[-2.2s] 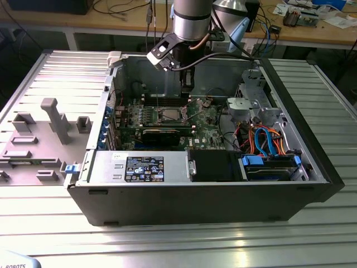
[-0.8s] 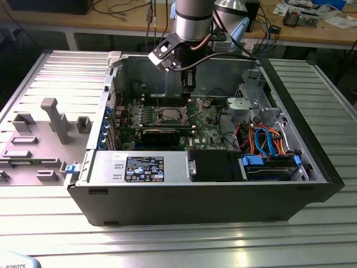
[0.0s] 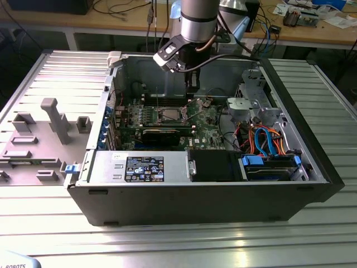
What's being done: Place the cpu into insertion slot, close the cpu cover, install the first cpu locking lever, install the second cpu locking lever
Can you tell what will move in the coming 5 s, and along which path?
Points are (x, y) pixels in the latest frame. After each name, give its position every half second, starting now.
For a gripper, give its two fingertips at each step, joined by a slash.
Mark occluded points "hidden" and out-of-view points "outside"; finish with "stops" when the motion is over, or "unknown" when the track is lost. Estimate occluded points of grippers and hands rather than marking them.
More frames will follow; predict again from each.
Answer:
gripper: (189, 98)/(189, 98) (192, 98)/(192, 98) (194, 99)/(194, 98) (201, 99)/(200, 98) (203, 99)/(203, 99) (205, 100)/(205, 100) (207, 102)/(207, 102) (208, 105)/(208, 105) stops

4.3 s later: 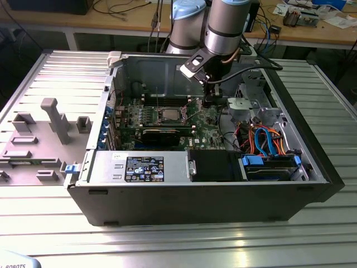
gripper: (206, 105)/(206, 105) (206, 105)/(206, 105) (206, 105)/(206, 105) (204, 105)/(204, 105) (202, 105)/(202, 105) (201, 105)/(201, 105) (200, 105)/(200, 105) stops

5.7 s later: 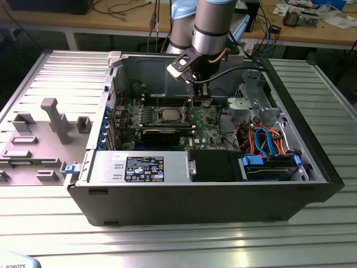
metal CPU socket cover: (188, 106) (188, 106) (187, 106) (187, 106) (186, 106) (185, 106) (184, 106) (178, 110) (173, 114) stops
gripper: (196, 105)/(196, 105) (196, 105)/(195, 105) (195, 105)/(195, 105) (194, 105)/(194, 105) (193, 105)/(193, 105) (192, 105)/(192, 105) (190, 105)/(190, 105) (189, 105)/(189, 105) (188, 105)/(188, 105) (186, 105)/(186, 105) (175, 107)/(175, 107)

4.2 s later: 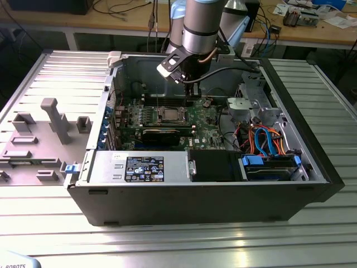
gripper: (188, 105)/(188, 105) (182, 106)/(182, 106) (169, 108)/(168, 107) (164, 110)/(164, 110) (164, 113)/(164, 113) (164, 114)/(164, 114) (164, 115)/(164, 115) (164, 113)/(164, 112) (166, 113)/(166, 112) (170, 113)/(170, 113) (172, 113)/(172, 113)

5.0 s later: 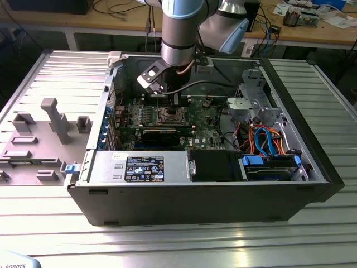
gripper: (172, 113)/(172, 113) (172, 114)/(172, 113) (172, 114)/(172, 113) (172, 114)/(172, 113) (172, 111)/(172, 111) (173, 106)/(172, 106) (173, 102)/(173, 102) stops

